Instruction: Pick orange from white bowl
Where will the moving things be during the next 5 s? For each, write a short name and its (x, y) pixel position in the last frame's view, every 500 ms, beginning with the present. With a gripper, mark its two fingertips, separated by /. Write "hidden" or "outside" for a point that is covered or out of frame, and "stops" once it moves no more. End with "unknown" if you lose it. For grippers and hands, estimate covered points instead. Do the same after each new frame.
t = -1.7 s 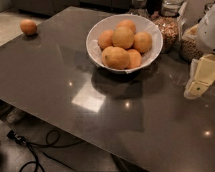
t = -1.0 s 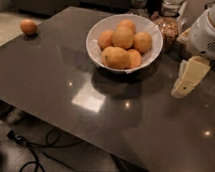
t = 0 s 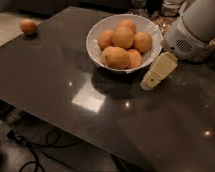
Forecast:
cream robot gripper: (146, 88)/(143, 85) (141, 81)/(139, 78) (133, 79)/(131, 76) (124, 80)/(121, 76) (107, 81)/(105, 77) (97, 78)/(95, 74) (93, 77)/(92, 73) (91, 75)/(90, 71) (90, 68)/(89, 64) (90, 62)/(91, 57) (93, 60)/(94, 55)

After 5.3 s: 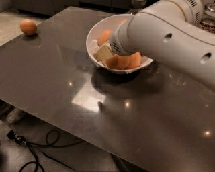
cream robot gripper: (96, 58)/(97, 53) (102, 59)/(103, 54) (103, 60)/(103, 56) (101, 62)/(100, 59) (98, 64)/(97, 61) (102, 62)/(101, 58) (104, 62)/(104, 57) (101, 65)/(102, 59) (97, 69)/(97, 63) (99, 66)/(100, 60) (101, 64)/(102, 58)

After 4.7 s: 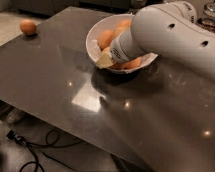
cream robot gripper: (99, 66)/(101, 59) (102, 63)/(103, 57) (102, 62)/(103, 56) (101, 59)/(102, 54) (107, 47)/(108, 43) (116, 35)/(117, 31) (118, 33)/(119, 29) (119, 35)/(120, 30) (119, 40)/(120, 36) (118, 46)/(118, 41) (116, 51)/(116, 46)

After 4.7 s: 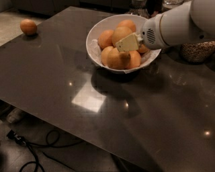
cream robot gripper: (118, 48)/(118, 43) (115, 52)/(115, 47) (112, 56)/(112, 51) (110, 60)/(110, 55) (109, 63)/(109, 57) (108, 64)/(109, 58) (107, 64)/(108, 58) (107, 63)/(108, 57) stops

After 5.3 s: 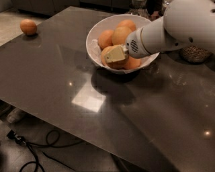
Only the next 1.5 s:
orange: (117, 56) (126, 42) (132, 31) (136, 25)
cream robot gripper: (106, 60)/(107, 54) (116, 43)/(116, 38) (122, 32)/(121, 28) (125, 27)/(124, 23)

